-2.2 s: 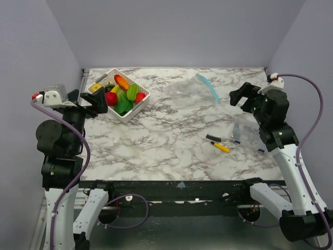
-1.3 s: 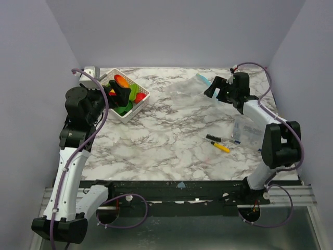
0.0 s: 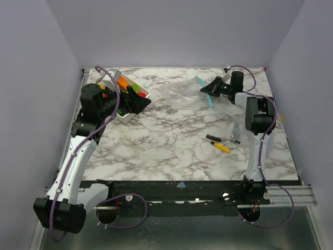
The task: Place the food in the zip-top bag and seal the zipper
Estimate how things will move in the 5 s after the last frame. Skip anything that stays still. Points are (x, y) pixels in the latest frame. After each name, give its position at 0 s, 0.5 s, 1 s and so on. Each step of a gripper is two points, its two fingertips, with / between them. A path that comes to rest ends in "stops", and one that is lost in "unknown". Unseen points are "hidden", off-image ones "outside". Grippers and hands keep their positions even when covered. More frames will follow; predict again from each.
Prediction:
clear zip-top bag with blue zipper: (186, 93) (195, 91) (181, 109) (169, 124) (171, 123) (165, 122) (164, 123) (164, 124) (163, 123) (170, 120) (185, 116)
robot's left gripper: (137, 96)/(151, 100) (138, 97)/(152, 100) (141, 100)/(153, 100) (156, 96)/(170, 96) (161, 105)/(175, 106) (164, 106)/(171, 107) (166, 109)/(166, 109) (166, 109)/(166, 109) (166, 109)/(166, 109) (161, 104)/(161, 104) (162, 107)/(171, 109)
robot's right gripper: (200, 90)/(201, 91) (202, 84)/(202, 84) (185, 101)/(185, 101) (179, 115)/(179, 115) (175, 117)/(175, 117) (165, 120)/(165, 120) (163, 120)/(174, 117) (175, 109)/(191, 109) (176, 113)/(182, 113) (191, 107)/(192, 107) (197, 106)/(198, 106)

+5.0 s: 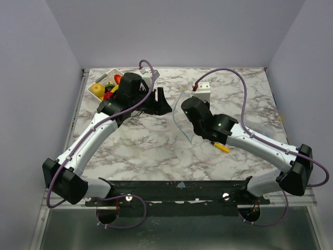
clear zip-top bag with blue zipper: (185, 116) (202, 109) (191, 107) (184, 105) (194, 107) (202, 109) (193, 112) (186, 113) (185, 109) stops
large round red fruit: (110, 99) (110, 99) (110, 99) (110, 99) (110, 99) (110, 99) hidden hidden (110, 99) (110, 98) (117, 96)
robot's left gripper: (162, 107)/(171, 109) (153, 103)/(165, 105) (138, 100)/(155, 101) (167, 110)/(182, 114) (177, 105)/(180, 106) (190, 107)/(195, 107) (155, 116)/(169, 116) (114, 101)/(132, 97) (105, 89)/(123, 86) (100, 101)/(117, 98) (106, 98)/(116, 96)
robot's right gripper: (197, 106)/(197, 106) (211, 96)/(212, 95) (180, 114)/(181, 114) (188, 99)/(188, 99) (202, 97)/(202, 97) (210, 101)/(211, 101) (190, 113)/(190, 113) (186, 105)/(187, 105) (189, 102)/(189, 102) stops

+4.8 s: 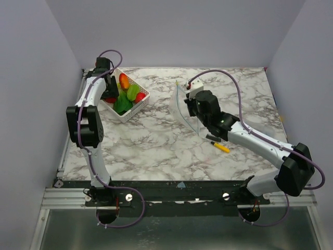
clear zip-top bag with blue zipper: (185, 108) (185, 107) (178, 111) (177, 108) (179, 107) (186, 102) (192, 99) (191, 110) (187, 114) stops
large round red fruit: (110, 97) (131, 94) (171, 101) (173, 110) (180, 120) (186, 116) (190, 113) (191, 126) (185, 128) (184, 125) (180, 128)
robot's left gripper: (105, 99)/(114, 98) (127, 98)/(136, 96) (168, 101)/(175, 101) (164, 114)/(173, 113) (156, 111)/(173, 113) (162, 117)/(171, 117) (175, 92)/(175, 92) (174, 113)/(187, 115) (182, 108)/(187, 109) (186, 108)/(186, 108) (187, 105)/(187, 105)
robot's right gripper: (189, 101)/(189, 101) (187, 102)/(187, 102) (180, 104)/(180, 104) (179, 97)/(180, 97) (178, 97)/(178, 97) (178, 99)/(178, 99) (199, 92)/(199, 92) (190, 104)/(191, 104) (191, 103)/(191, 103) (192, 97)/(199, 96) (197, 94)/(197, 94)

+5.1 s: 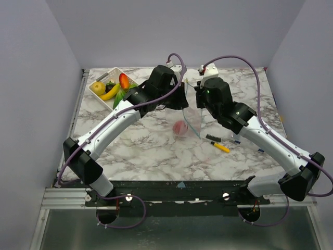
clear zip-top bag with blue zipper: (186, 114) (210, 103) (209, 105) (207, 108) (206, 108) (205, 108) stops
large round red fruit: (180, 129) (208, 115) (212, 116) hidden (211, 119) (210, 119) stops
green bok choy with white stem: (120, 100) hidden (120, 100) (120, 100) (120, 100) (120, 100) (120, 100) (120, 100) (120, 100) (124, 99) (136, 97)
robot's left gripper: (186, 104)/(187, 104) (141, 104)/(157, 106) (117, 103)/(132, 97) (112, 97)/(125, 94) (113, 104)/(127, 104) (118, 106)/(123, 105) (118, 105)/(120, 105) (116, 107)/(119, 106) (116, 106)/(118, 106) (116, 104)/(119, 103) (118, 100)/(120, 100)
robot's right gripper: (198, 93)/(198, 93) (217, 86)/(218, 86) (203, 92)/(203, 92) (201, 91)/(201, 91) (199, 92)/(199, 92) (199, 93)/(199, 93) (198, 93)/(199, 93) stops

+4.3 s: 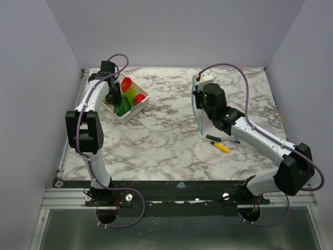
clear zip-top bag with blue zipper: (204, 108) (203, 108) (201, 108) (199, 109) (199, 106) (198, 106) (194, 104) (182, 101) (175, 101) (174, 103) (174, 106)
large round red fruit: (209, 119) (208, 119) (207, 119) (205, 118) (200, 115) (200, 114) (196, 111) (184, 102) (177, 99) hidden hidden
green bok choy with white stem: (120, 100) (132, 98) (144, 95) (166, 113) (178, 136) (180, 141) (181, 138) (179, 130) (179, 114) (175, 108) (174, 109)
orange-red mango: (126, 85) hidden hidden hidden (122, 97) stops
robot's left gripper: (116, 105)/(119, 104) (117, 102)/(120, 101) (122, 98)/(125, 97) (160, 122)/(162, 123) (172, 143)/(174, 144) (174, 147)/(176, 148) (177, 146)/(179, 147) (178, 136)/(180, 136) (179, 124)/(181, 122) (173, 113)/(175, 112) (169, 116)/(179, 111)
robot's right gripper: (197, 94)/(198, 94) (196, 94)/(197, 94) (195, 95)/(196, 95) (194, 98)/(194, 98) (194, 95)/(194, 95) (193, 96)/(193, 96) (191, 98)/(191, 98) (184, 102)/(185, 102) (181, 105)/(181, 105) (178, 106)/(178, 106) (177, 104)/(177, 104)

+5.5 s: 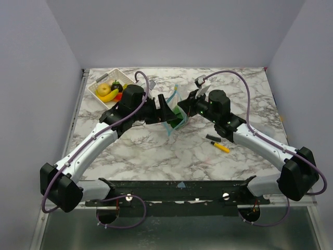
clear zip-top bag with blue zipper: (177, 108) (179, 106) (184, 107) (187, 108) (193, 109) (194, 113) (193, 111) stops
large round red fruit: hidden hidden (187, 126) (187, 126) (191, 127) (189, 132) hidden hidden hidden hidden hidden
green bok choy with white stem: (177, 113) (179, 111) (184, 113) (186, 115) (192, 117) (194, 122) (193, 120) stops
robot's left gripper: (164, 119)/(176, 116) (160, 120)/(168, 119) (175, 111)/(177, 110) (173, 111)/(182, 111) (188, 104)/(188, 104) (189, 104)/(189, 104) (171, 111)/(179, 110) (128, 105)/(145, 103) (126, 98)/(141, 94) (132, 99)/(145, 94) (134, 99)/(146, 93)
robot's right gripper: (178, 103)/(179, 103) (180, 103)/(180, 103) (192, 95)/(193, 95) (192, 96)/(193, 96) (202, 93)/(202, 93) (192, 97)/(193, 97) stops

